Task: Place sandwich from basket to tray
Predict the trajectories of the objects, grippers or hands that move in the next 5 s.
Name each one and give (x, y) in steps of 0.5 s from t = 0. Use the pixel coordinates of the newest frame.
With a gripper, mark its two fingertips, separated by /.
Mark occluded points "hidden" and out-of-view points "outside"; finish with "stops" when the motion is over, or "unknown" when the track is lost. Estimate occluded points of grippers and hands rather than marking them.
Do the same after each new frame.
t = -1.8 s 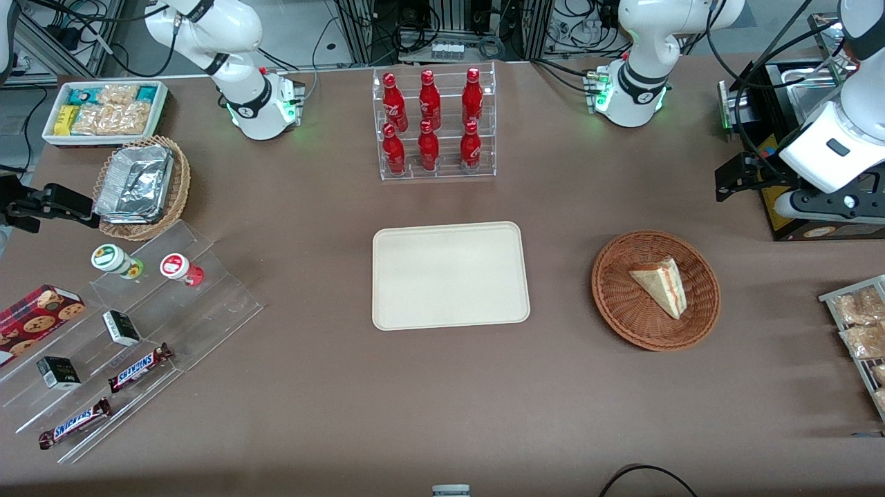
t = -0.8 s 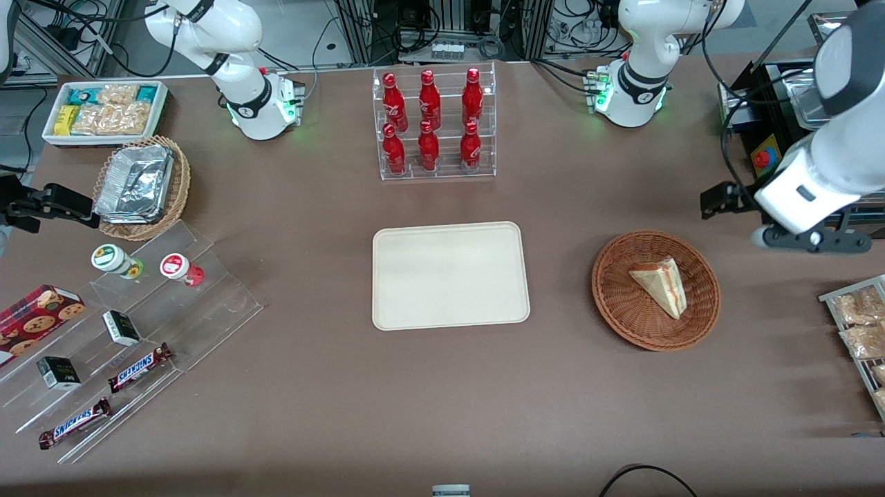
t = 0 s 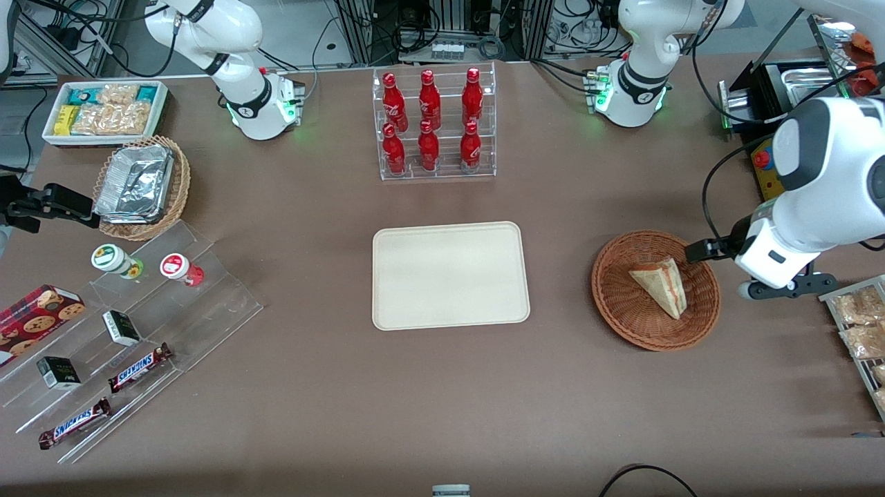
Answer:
triangular sandwich: (661, 284) (661, 284) (661, 284) (661, 284) (661, 284) (662, 284) (663, 284) (658, 282) (641, 274) (577, 273) (516, 273)
gripper: (691, 259)/(737, 252) (678, 270)/(718, 254) (665, 270)/(701, 253) (658, 273)/(691, 256) (651, 277)/(682, 260) (651, 282)/(681, 264) (658, 281)/(673, 271) (663, 274)/(671, 269) (642, 260)/(648, 258) (583, 253)/(590, 252) (508, 254)/(515, 254)

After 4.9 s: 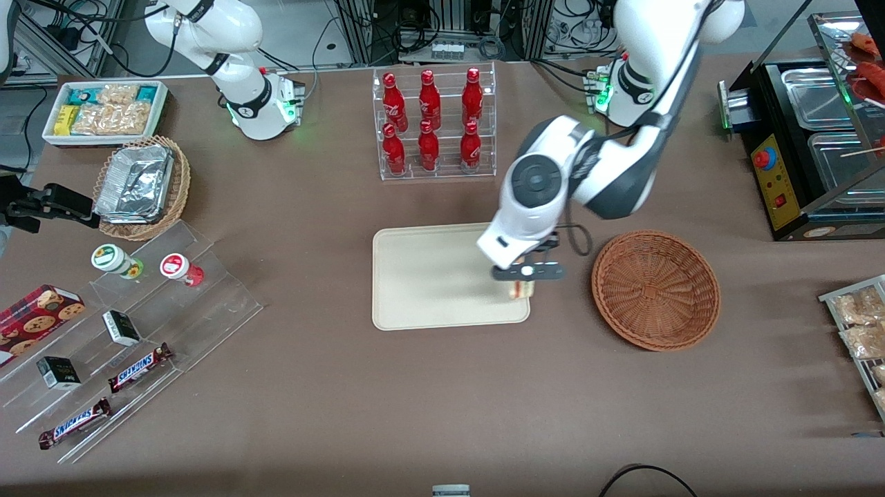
triangular sandwich: (520, 272) (487, 280) (454, 289) (447, 288) stops
gripper: (516, 252)/(523, 252) (468, 265)/(475, 265) (450, 275)/(456, 276) (445, 274)/(451, 274) (444, 272)/(450, 272) (435, 272)/(457, 272) (422, 271)/(460, 270) (426, 270)/(467, 272) (479, 277)/(523, 281) (547, 280)/(594, 287) (631, 257)/(680, 269)

